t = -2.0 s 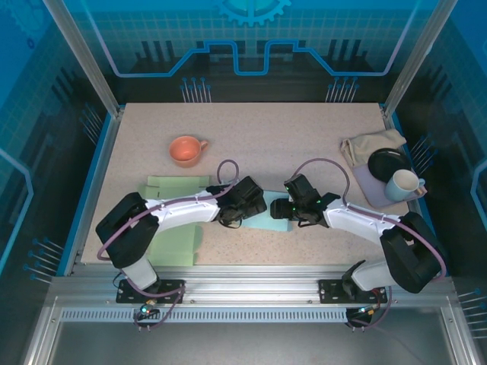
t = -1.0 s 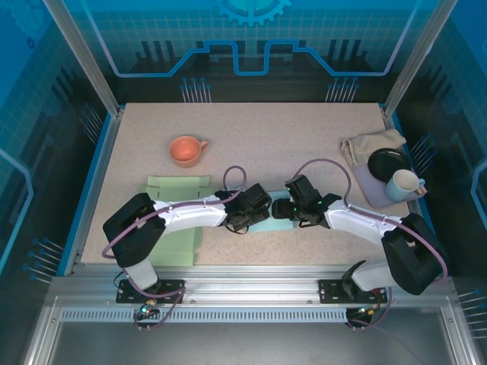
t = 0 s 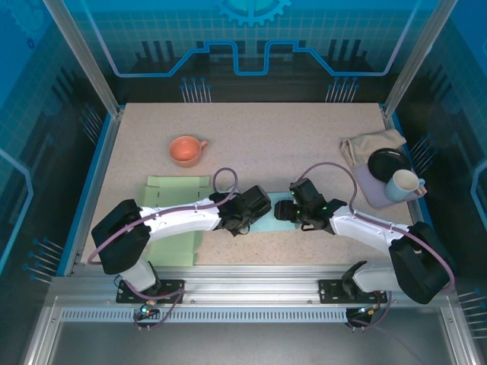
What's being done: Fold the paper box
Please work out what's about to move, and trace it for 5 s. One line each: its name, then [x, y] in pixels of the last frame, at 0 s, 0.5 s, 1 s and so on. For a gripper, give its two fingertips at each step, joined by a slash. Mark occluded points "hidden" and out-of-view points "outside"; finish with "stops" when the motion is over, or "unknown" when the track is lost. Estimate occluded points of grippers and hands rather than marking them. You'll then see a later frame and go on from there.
robot's right gripper: [279, 210]/[294, 212] [279, 210]/[294, 212] [279, 211]/[294, 213] [280, 211]/[296, 213] [295, 214]/[309, 217] [294, 221]/[306, 223] [288, 220]/[297, 221] stops

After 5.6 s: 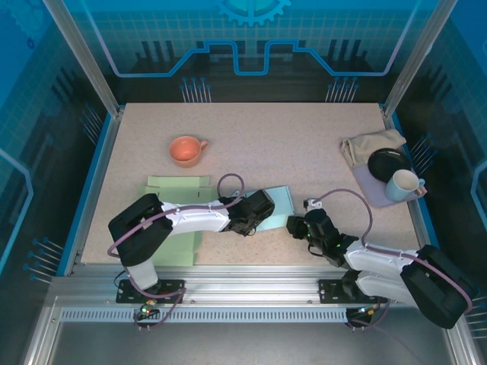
robot's left gripper: [249, 225]/[263, 212] [249, 222]/[263, 208] [245, 219]/[262, 207] [244, 220]/[263, 209] [243, 212]/[267, 207] [252, 179]/[274, 184] [265, 189]/[281, 195] [274, 191]/[288, 194] [264, 194]/[282, 195] [243, 205]/[262, 204] [251, 215]/[269, 214]
robot's right gripper: [290, 218]/[296, 219] [288, 212]/[294, 212] [284, 209]/[292, 209] [288, 211]/[294, 212] [295, 216]/[297, 216] [295, 214]/[295, 214] [292, 215]/[292, 215] [291, 215]/[291, 215] [298, 212]/[298, 212] [297, 222]/[297, 222] [289, 236]/[289, 236]

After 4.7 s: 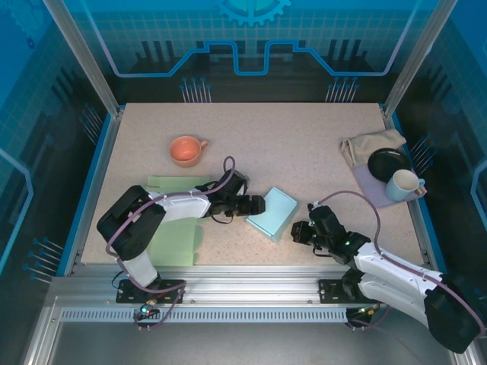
light blue paper box: [272, 214] [274, 214] [275, 214] [276, 214] [277, 214] [279, 214] [280, 212] [287, 197] [294, 172] [297, 164] [299, 159]
robot's left gripper: [244, 210]/[262, 208] [251, 215]/[269, 214] [254, 217]/[273, 214] [258, 217]/[276, 213] [262, 220]/[281, 215] [243, 208]/[263, 201] [254, 234]/[273, 231] [262, 212]/[277, 206] [273, 172]/[286, 167] [277, 155]/[293, 151] [256, 154]/[277, 152]
robot's right gripper: [293, 228]/[293, 228] [287, 237]/[287, 237] [283, 239]/[283, 239] [282, 238]/[282, 238] [287, 239]/[287, 239] [293, 220]/[302, 222] [293, 194]/[311, 194] [291, 189]/[307, 190] [307, 167]/[319, 173] [306, 159]/[320, 166] [309, 154]/[327, 160]

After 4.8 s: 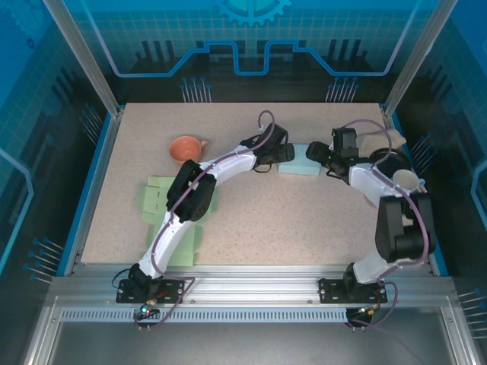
green paper box blank: [174, 217] [174, 217] [174, 217] [219, 208] [234, 214] [234, 214] [240, 211] [245, 209] [250, 210] [255, 211] [259, 212]
robot's left gripper: [268, 156]/[288, 153] [215, 178]/[238, 175] [212, 197]/[215, 197] [255, 186]/[255, 186] [261, 189]/[276, 189] [181, 204]/[204, 197] [194, 197]/[198, 195] [218, 185]/[219, 185] [227, 183]/[228, 183] stops
robot's right gripper: [312, 151]/[328, 158] [306, 174]/[325, 178] [306, 186]/[324, 189] [307, 184]/[325, 187] [306, 184]/[324, 187] [296, 187]/[313, 187] [284, 193]/[300, 191] [263, 182]/[277, 169] [273, 178]/[277, 163] [286, 182]/[288, 171] [284, 185]/[286, 179]

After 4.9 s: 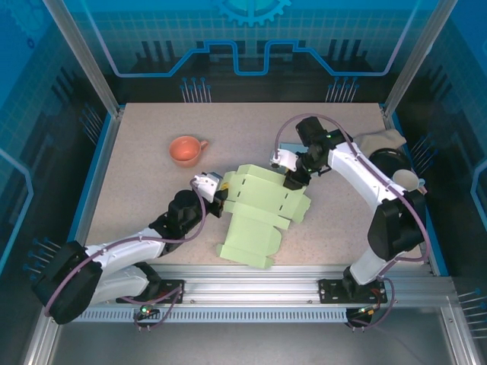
green paper box blank: [259, 212] [258, 213] [256, 213] [255, 213] [254, 212] [254, 212] [255, 212] [254, 212] [253, 213] [250, 216] [249, 216]
robot's left gripper: [226, 184]/[227, 184] [215, 179]/[221, 181] [206, 179]/[217, 174] [224, 181]/[233, 175] [225, 177]/[234, 172] [224, 170]/[234, 165] [232, 173]/[242, 169] [242, 177]/[250, 172] [240, 179]/[248, 175] [219, 206]/[234, 206] [207, 194]/[226, 193]
robot's right gripper: [285, 185]/[286, 177] [280, 183]/[280, 183] [282, 190]/[282, 190] [281, 188]/[281, 188] [280, 187]/[280, 187] [279, 189]/[279, 189] [279, 189]/[279, 189] [278, 191]/[278, 191] [278, 191]/[278, 191] [276, 192]/[276, 192] [276, 195]/[276, 195]

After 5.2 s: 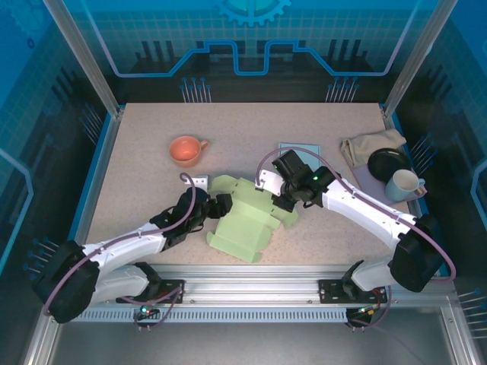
green paper box blank: [250, 215] [251, 217] [253, 220] [254, 221] [258, 217] [262, 215] [261, 214] [261, 214] [265, 224] [263, 220] [262, 217]
robot's left gripper: [209, 196]/[228, 196] [219, 200]/[233, 200] [227, 204]/[238, 204] [181, 207]/[194, 204] [187, 210]/[199, 209] [210, 206]/[223, 209] [211, 204]/[223, 207] [207, 204]/[220, 208] [211, 198]/[223, 201] [213, 203]/[224, 206] [216, 208]/[227, 212]
robot's right gripper: [276, 195]/[276, 195] [275, 195]/[275, 195] [276, 194]/[276, 194] [275, 193]/[275, 193] [269, 195]/[269, 195] [271, 189]/[271, 189] [273, 188]/[273, 188] [274, 177]/[274, 177] [274, 187]/[274, 187] [269, 181]/[269, 181] [269, 180]/[269, 180]

